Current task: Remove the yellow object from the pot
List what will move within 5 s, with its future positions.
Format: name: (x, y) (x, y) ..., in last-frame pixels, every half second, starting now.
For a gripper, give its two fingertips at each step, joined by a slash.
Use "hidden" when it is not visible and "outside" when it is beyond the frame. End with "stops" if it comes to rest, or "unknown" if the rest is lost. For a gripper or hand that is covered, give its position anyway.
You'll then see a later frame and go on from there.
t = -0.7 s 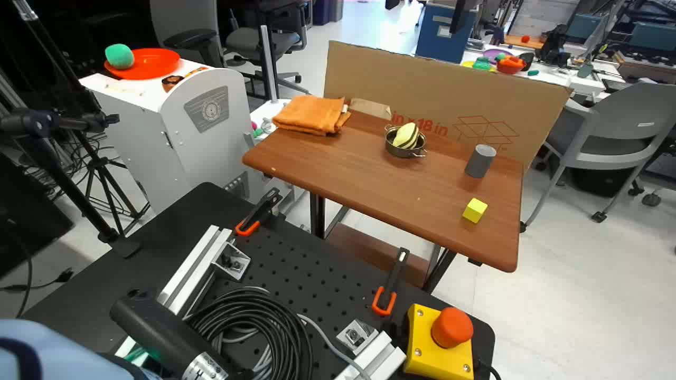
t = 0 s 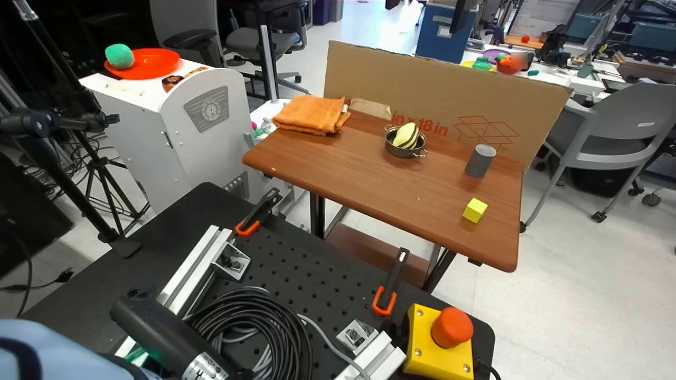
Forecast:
yellow striped plush toy: (406, 137) (406, 137) (406, 137) (406, 137) (406, 137) (406, 137) (406, 137) (408, 136) (410, 132) (400, 99) (368, 115)
gripper: (455, 29)/(395, 9) (452, 36)/(394, 15) (446, 63)/(401, 44) (447, 89)/(411, 72) (431, 113)/(400, 97) (422, 136)/(391, 121) (423, 143)/(391, 129) (418, 146)/(399, 138) (412, 134)/(407, 133) (405, 101)/(400, 99) (366, 116)/(360, 115)

